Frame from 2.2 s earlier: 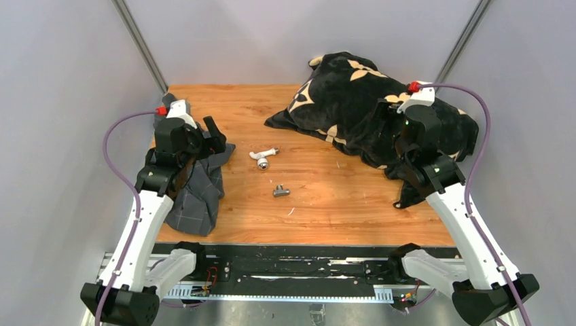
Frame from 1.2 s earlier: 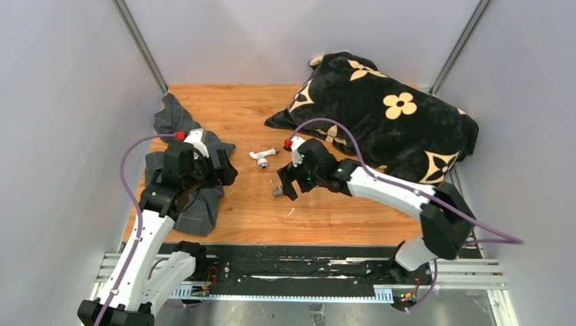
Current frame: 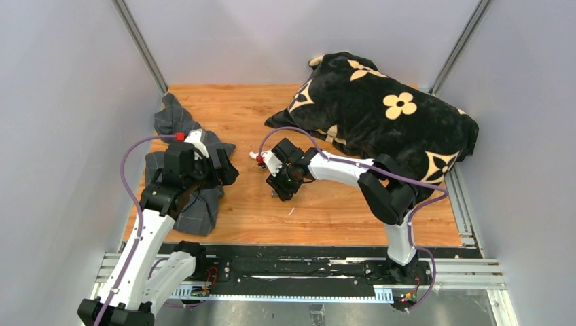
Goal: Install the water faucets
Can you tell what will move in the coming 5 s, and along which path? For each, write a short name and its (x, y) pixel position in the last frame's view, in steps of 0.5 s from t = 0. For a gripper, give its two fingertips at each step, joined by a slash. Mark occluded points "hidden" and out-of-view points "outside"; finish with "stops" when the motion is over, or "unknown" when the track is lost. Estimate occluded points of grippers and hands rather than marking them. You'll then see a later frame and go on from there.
metal tee pipe fitting: (282, 191) (284, 187) (292, 176) (298, 167) (299, 168) hidden hidden hidden (303, 150) (303, 150) (307, 153)
robot's left gripper: (213, 175)/(238, 171) (216, 176)/(240, 172) (237, 175)/(257, 171) (268, 181)/(283, 171) (285, 176)/(298, 165) (293, 174)/(304, 165) (301, 170)/(303, 168) (300, 157)/(302, 154) (303, 149)/(303, 145) (303, 148)/(303, 144) (290, 163)/(294, 149)
robot's right gripper: (282, 200)/(286, 192) (281, 199)/(282, 198) (300, 177)/(302, 177) (299, 176)/(301, 176) (300, 177)/(302, 177) (300, 177)/(302, 177) (299, 179)/(302, 178) (299, 167)/(309, 167) (296, 157)/(296, 160) (295, 156)/(295, 157) (300, 164)/(302, 165)

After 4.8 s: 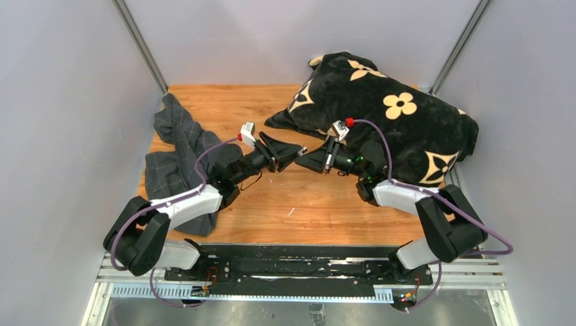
metal tee pipe fitting: (302, 151) (317, 158) hidden hidden hidden hidden hidden hidden (324, 168) stops
robot's left gripper: (299, 154)/(301, 146) (257, 165)/(272, 151) (240, 177)/(262, 166) stops
robot's right gripper: (296, 159)/(296, 160) (315, 167)/(319, 168) (332, 185)/(337, 183) (331, 181)/(336, 179) (333, 183)/(338, 181) (334, 183)/(339, 181) (333, 183)/(339, 180) (330, 183)/(339, 178) (325, 166)/(335, 165) (322, 165)/(333, 168) (320, 162)/(330, 164)

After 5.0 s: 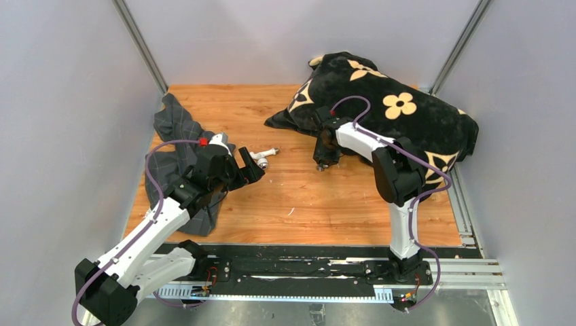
metal tee pipe fitting: (322, 167) (319, 168) (311, 174) (296, 189) (293, 190) (291, 190) hidden (268, 183) (251, 181) hidden hidden
robot's left gripper: (240, 179)/(263, 170) (241, 179)/(263, 170) (259, 181)/(278, 174) (274, 183)/(289, 174) (281, 189)/(289, 180) (288, 190)/(292, 186) (289, 189)/(292, 187) (258, 173)/(262, 172) (249, 176)/(254, 176) (252, 184)/(257, 184) (253, 185)/(258, 185)
robot's right gripper: (320, 162)/(330, 164) (319, 165)/(328, 166) (306, 168)/(314, 166) (295, 196)/(300, 189) (292, 195)/(296, 188) (289, 195)/(293, 188) (288, 193)/(292, 186) (312, 179)/(329, 167) (326, 174)/(346, 167) (329, 175)/(350, 169) (333, 177)/(355, 172)

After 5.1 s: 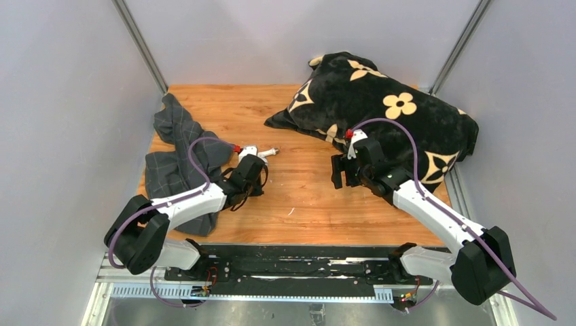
white plastic faucet: (264, 158) (264, 158) hidden hidden (272, 146) (293, 130) (312, 142) (321, 146) (313, 141) (299, 137) (295, 137)
robot's left gripper: (254, 185)/(260, 185) (247, 179)/(269, 178) (254, 165)/(278, 163) (254, 167)/(273, 163) (262, 159)/(271, 159) (287, 138)/(296, 141) (304, 149)/(311, 153) (318, 156)/(320, 162) (312, 148)/(310, 153) (304, 148)/(295, 151) (299, 150)/(289, 152)
robot's right gripper: (333, 178)/(355, 173) (333, 178)/(355, 173) (333, 178)/(355, 173) (333, 178)/(354, 173) (333, 179)/(355, 174) (336, 157)/(354, 156) (334, 141)/(342, 142) (353, 125)/(348, 123) (356, 129)/(348, 120) (342, 132)/(334, 107) (322, 129)/(308, 98)

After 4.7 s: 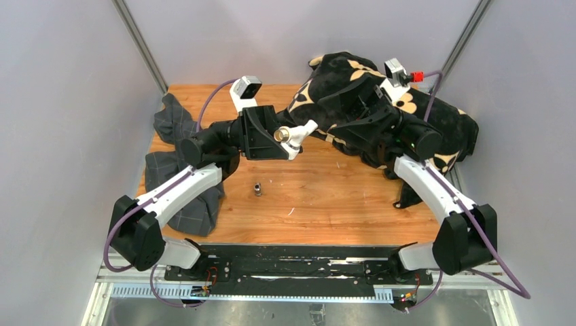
white plastic faucet: (295, 138) (294, 137) (295, 135) (296, 133) (294, 134) (314, 143) (330, 166) (328, 184) (325, 188) stops
robot's left gripper: (300, 149)/(290, 152) (299, 149)/(289, 152) (299, 148)/(289, 150) (302, 145)/(292, 148) (304, 146)/(292, 149) (277, 117)/(276, 123) (257, 150)/(276, 149) (283, 174)/(298, 176) (307, 180)/(312, 178) (312, 181)/(314, 180) (313, 179)/(314, 178)
robot's right gripper: (330, 128)/(319, 101) (312, 133)/(296, 103) (302, 140)/(281, 111) (296, 141)/(283, 122) (292, 135)/(287, 128) (319, 128)/(317, 127) (330, 162)/(332, 161) (326, 183)/(327, 183) (320, 188)/(321, 188) (317, 187)/(317, 187) (316, 187)/(316, 188)

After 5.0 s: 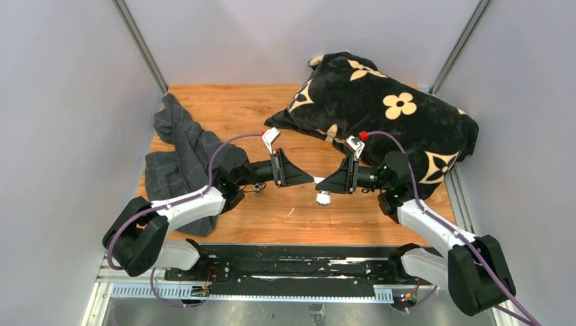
metal tee pipe fitting: (257, 189) (257, 189) (257, 189) (257, 189) (257, 189) (257, 189) (257, 189) hidden hidden hidden (293, 156)
white plastic faucet: (321, 188) (322, 187) (321, 187) (321, 188) (323, 189) (334, 188) (347, 191) (349, 194) (348, 195) (347, 196) (339, 192)
robot's left gripper: (313, 179)/(314, 178) (314, 178)/(314, 177) (313, 178)/(314, 177) (313, 180)/(314, 179) (312, 180)/(313, 179) (277, 156)/(296, 157) (242, 172)/(265, 177) (248, 186)/(266, 187) (252, 191)/(264, 191) (263, 185)/(267, 186) (294, 163)/(296, 164)
robot's right gripper: (316, 186)/(316, 188) (315, 179)/(314, 180) (316, 180)/(313, 182) (316, 184)/(313, 186) (315, 185)/(313, 186) (323, 175)/(326, 175) (343, 188)/(348, 189) (343, 192)/(349, 192) (342, 193)/(347, 194) (340, 193)/(345, 193) (333, 191)/(337, 187)

